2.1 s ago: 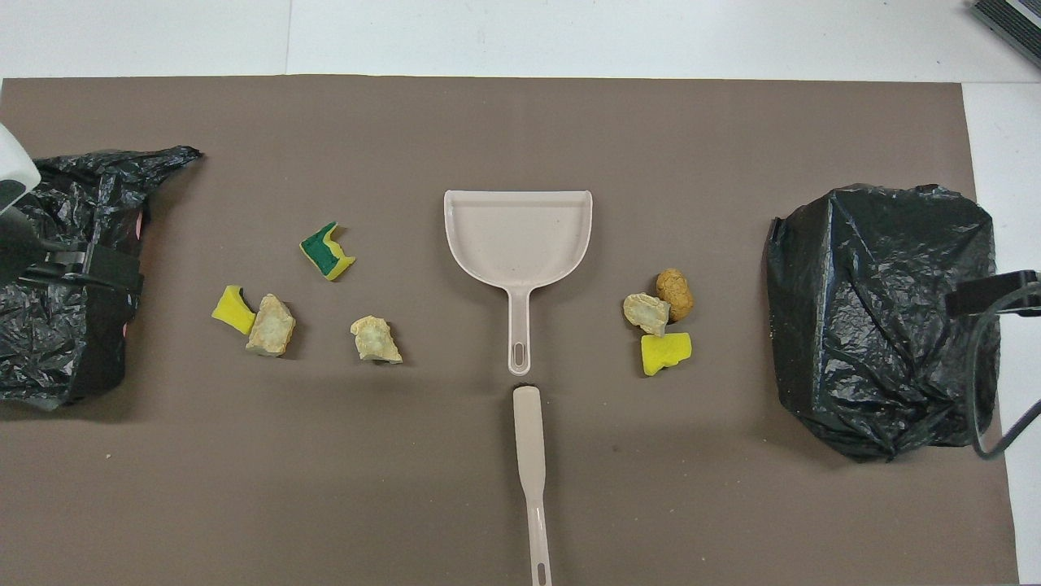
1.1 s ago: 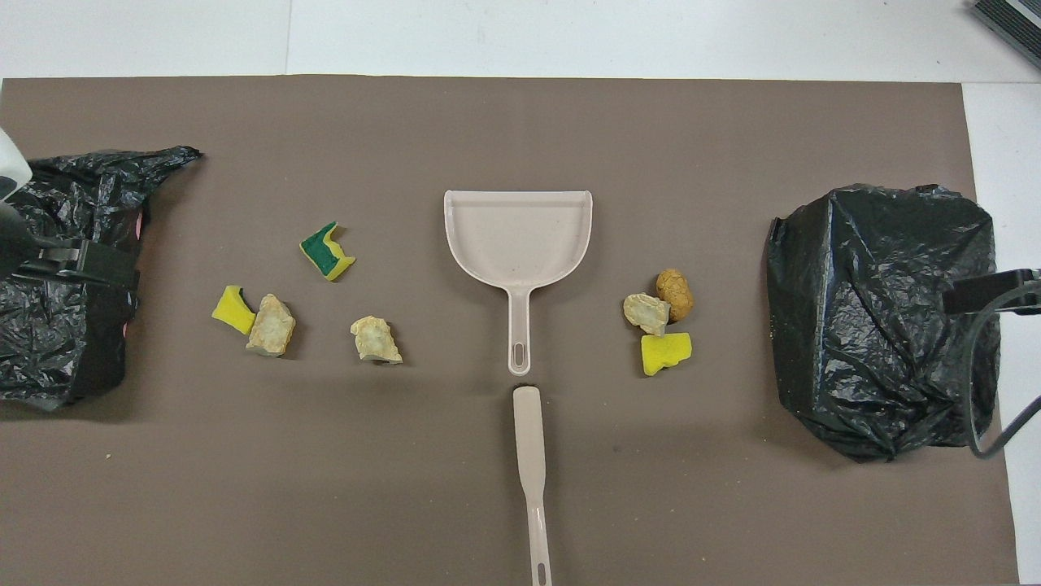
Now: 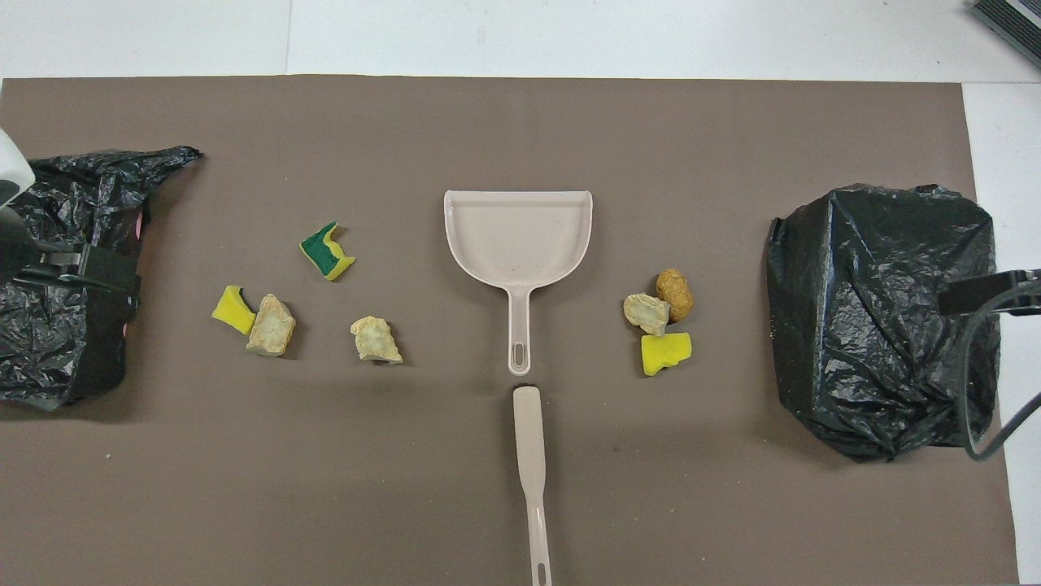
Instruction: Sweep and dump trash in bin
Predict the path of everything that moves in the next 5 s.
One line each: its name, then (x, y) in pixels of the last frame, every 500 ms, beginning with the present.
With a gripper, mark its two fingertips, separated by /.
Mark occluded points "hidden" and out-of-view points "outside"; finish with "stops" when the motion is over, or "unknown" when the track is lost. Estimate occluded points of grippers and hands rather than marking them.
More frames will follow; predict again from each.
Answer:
beige hand brush: (532, 482) (532, 482) (532, 482) (532, 482) (532, 482) (532, 482) (532, 482) (529, 480) (484, 453) (389, 399) (312, 370)
robot's left gripper: (128, 284)/(38, 279) (137, 295)/(49, 290) (212, 324)/(130, 310) (356, 370)/(278, 357) (465, 441)/(393, 430) (544, 508)/(477, 504) (573, 524)/(509, 521) (561, 519)/(525, 521) (509, 492)/(492, 495) (412, 424)/(394, 431) (297, 377)/(279, 386)
robot's right gripper: outside/(946, 302) (1035, 300)/(941, 305) (1034, 304)/(940, 308) (1033, 305)/(939, 309) (1033, 306)/(940, 310) (1032, 307)/(938, 311) (1035, 319)/(941, 323) (1035, 328)/(943, 331) (1035, 328)/(943, 331) (975, 324)/(883, 324) (785, 286)/(708, 274)

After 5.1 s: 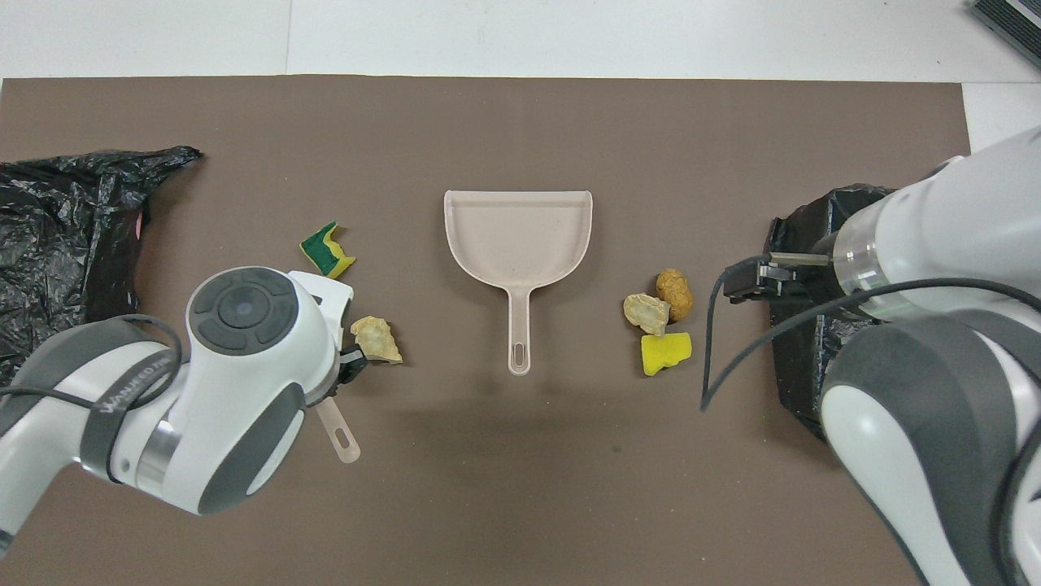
beige dustpan: (517, 254) (517, 254) (517, 254) (517, 254) (518, 252) (523, 243) (524, 264) (522, 308) (507, 319) (494, 329) (480, 340)
beige hand brush: (303, 366) (213, 348) (250, 365) (291, 379) (303, 378) (300, 325) (285, 321) (257, 374) (257, 373) (246, 380) (229, 390)
green and yellow sponge piece: (327, 251) (327, 251) (327, 251) (327, 251) (327, 251) (327, 251) (316, 281) (298, 332) (301, 316) (283, 322) (260, 330)
small yellow sponge piece: hidden (233, 309) (280, 318) (326, 324) (346, 326) stops
croissant piece: hidden (270, 326) (308, 339) (350, 348) (369, 350) stops
croissant piece: (376, 340) (376, 340) (376, 340) (389, 344) (402, 347) stops
robot's left gripper: (284, 374)/(266, 383) (205, 380)/(186, 386) (221, 395)/(202, 398) (314, 412)/(296, 412) (298, 394)/(280, 396) (290, 331)/(272, 333) (298, 346)/(281, 346) (261, 402)/(242, 403) (265, 402)/(246, 404) (271, 420)/(252, 422) (233, 419)/(213, 422)
robot's right gripper: (765, 281)/(691, 270) (608, 290)/(544, 285) (564, 316)/(504, 316) (551, 332)/(493, 338) (534, 334)/(514, 335) (550, 313)/(531, 320) (639, 302)/(629, 320) (619, 326)/(613, 346) (602, 334)/(598, 354) (580, 347)/(576, 367) (577, 350)/(573, 371)

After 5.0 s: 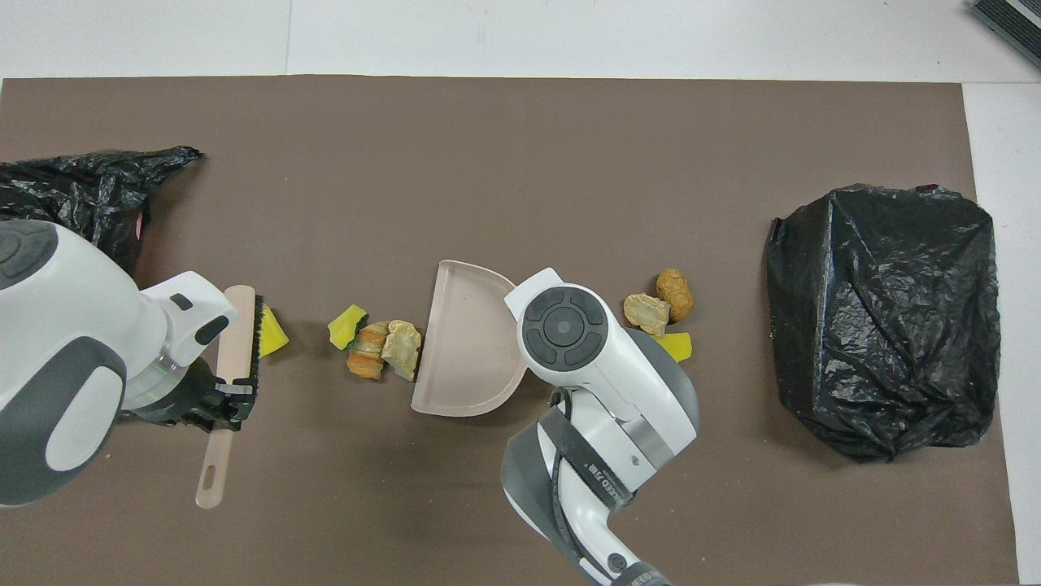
beige dustpan: (480, 340) (480, 340) (475, 345) (472, 348) (472, 348) (472, 348) (472, 348) (514, 297) (708, 259) (914, 283) (984, 328)
beige hand brush: (229, 391) (181, 370) (210, 377) (295, 390) (393, 412) (420, 417) (365, 390) (331, 374) (419, 424) (475, 457) (474, 460)
green and yellow sponge piece: (260, 330) (259, 330) (271, 330) (339, 321) (427, 323) (455, 326) (447, 322) (484, 266) (668, 225) (869, 252) (916, 301)
small yellow sponge piece: (346, 326) (346, 326) (346, 326) (388, 312) (460, 310) (489, 317) (486, 317) (530, 265) (719, 225) (923, 252) (981, 292)
croissant piece: (369, 350) (369, 350) (369, 350) (395, 348) (448, 354) (469, 359) (466, 357) (502, 307) (685, 271) (889, 296) (953, 337)
croissant piece: (402, 347) (402, 347) (402, 347) (421, 361) (458, 384) (469, 394) (466, 393) (501, 346) (682, 315) (885, 341) (951, 379)
robot's left gripper: (234, 420)/(214, 422) (175, 401)/(155, 405) (215, 414)/(197, 417) (298, 416)/(281, 418) (421, 447)/(404, 448) (403, 428)/(386, 430) (337, 398)/(320, 401) (341, 399)/(324, 402) (442, 449)/(425, 452) (496, 489)/(479, 492) (482, 459)/(443, 466)
robot's right gripper: (576, 350)/(573, 371) (575, 352)/(571, 372) (568, 356)/(565, 377) (568, 356)/(565, 377) (568, 356)/(565, 376) (568, 356)/(565, 376) (570, 351)/(567, 372) (643, 301)/(636, 323) (829, 287)/(819, 311) outside outside

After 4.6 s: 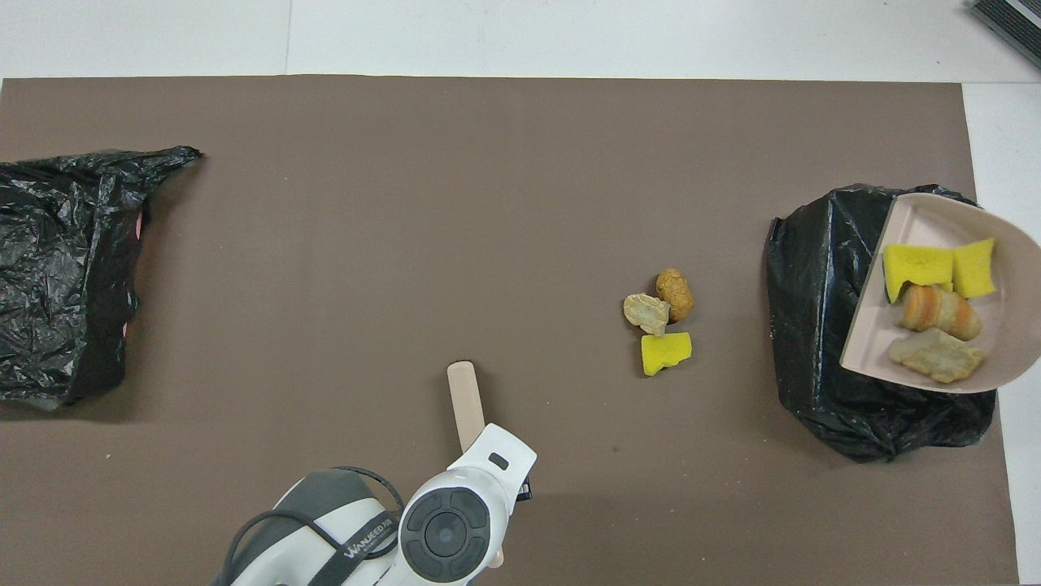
beige dustpan: (963, 298) (992, 339) (994, 348) (1003, 360) (1012, 372) (1000, 371) (982, 368) (958, 354) (895, 340) (721, 268) (579, 203)
green and yellow sponge piece: (917, 269) (916, 313) (891, 325) (882, 327) (885, 321) (880, 321) (880, 321) hidden hidden hidden (880, 321)
small yellow sponge piece: (973, 269) (984, 301) (962, 307) (959, 317) (974, 328) (966, 330) (919, 337) hidden hidden hidden (934, 353)
croissant piece: (940, 311) (958, 347) (936, 356) (912, 364) (891, 367) (883, 366) (883, 366) hidden hidden hidden (883, 366)
croissant piece: (935, 355) (956, 387) (884, 380) (843, 376) (843, 376) (843, 376) (843, 376) (843, 376) (843, 376) hidden (843, 376)
robot's left gripper: (492, 486)/(475, 490) (474, 438)/(420, 447) (399, 354)/(334, 363) (273, 314)/(201, 319) (173, 290)/(93, 293) (108, 269)/(22, 274) (115, 275)/(26, 275) stops
robot's right gripper: outside outside outside outside outside outside outside outside outside (827, 345)/(805, 364) (611, 295)/(587, 301)

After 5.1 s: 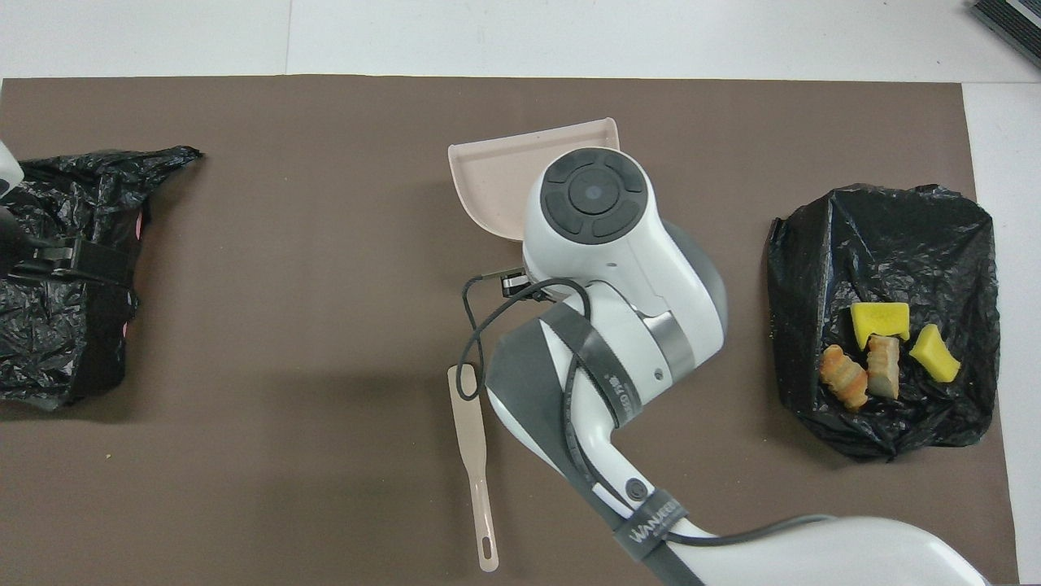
beige dustpan: (540, 189) (488, 208) (486, 204) (483, 210) (483, 210) (483, 210) (483, 210) (483, 210) (483, 210) (483, 210) (438, 182)
robot's left gripper: (121, 277)/(33, 275) (120, 277)/(32, 275) (123, 277)/(34, 275) (121, 277)/(33, 275) (136, 278)/(49, 274) (249, 269)/(173, 255) (381, 248)/(313, 239) (484, 254)/(421, 260) (519, 278)/(473, 283) (503, 274)/(483, 277) (445, 243)/(424, 244)
robot's right gripper: (569, 289)/(546, 293) (508, 293)/(488, 295) (505, 289)/(485, 291) (517, 282)/(472, 290) (555, 272)/(490, 287) (589, 385)/(516, 412) (570, 456)/(504, 485) (530, 477)/(468, 501) (522, 484)/(462, 507) (522, 489)/(463, 510) (504, 498)/(476, 508)

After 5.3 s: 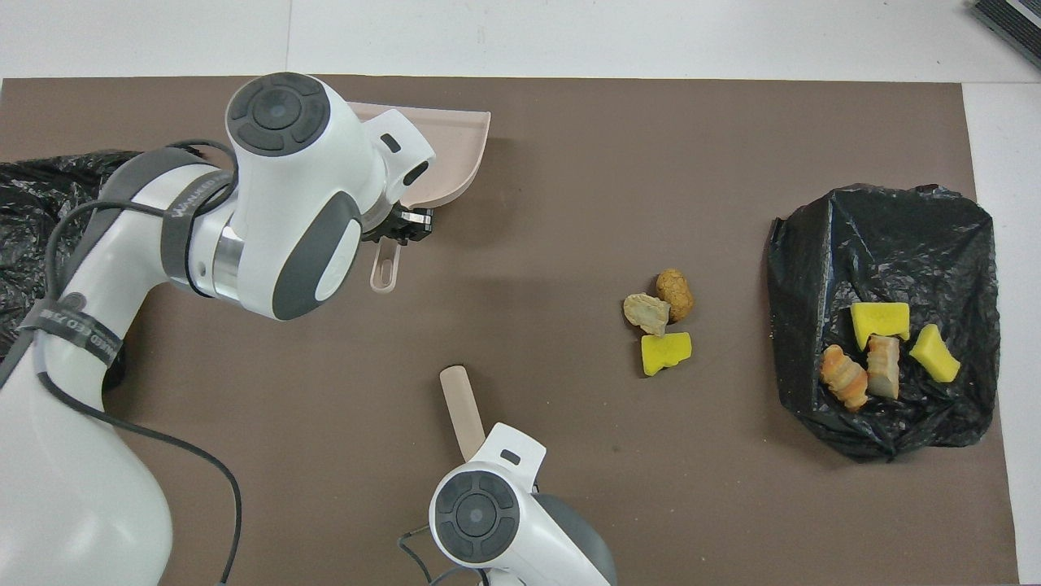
beige dustpan: (410, 164) (374, 199) (358, 204) (365, 256) (405, 285) (469, 321) (480, 337) (478, 339) (478, 339) (455, 312) (436, 290)
beige hand brush: (475, 461) (478, 457) (503, 447) (631, 368) (717, 311) (728, 352) (668, 370) (618, 379) (537, 368) (578, 421) (620, 466)
small croissant piece: (646, 313) (646, 313) (646, 313) (646, 313) (646, 313) (645, 313) (603, 326) (556, 332) (499, 348) (471, 326) (455, 306)
brown nugget: (675, 293) (675, 293) (675, 293) (675, 293) (675, 293) (675, 293) (629, 303) (582, 313) (505, 310) (477, 280) (464, 256)
yellow sponge piece: (665, 352) (665, 352) (665, 352) (665, 352) (665, 352) (665, 352) (632, 362) (590, 379) hidden hidden (485, 334)
robot's left gripper: (402, 235)/(379, 233) (309, 257)/(291, 244) (261, 260)/(252, 241) (292, 290)/(290, 269) (362, 330)/(359, 309) (388, 347)/(385, 326) (394, 365)/(390, 344) (394, 369)/(390, 348) (397, 367)/(393, 347) (381, 352)/(377, 332) (325, 306)/(321, 285)
robot's right gripper: (498, 501)/(482, 506) (502, 501)/(486, 506) (571, 486)/(552, 488) (679, 385)/(660, 385) (758, 361)/(740, 363) (748, 388)/(731, 391) (675, 409)/(659, 411) (579, 426)/(563, 426) (531, 411)/(514, 410) (631, 477)/(610, 477) (615, 527)/(596, 528)

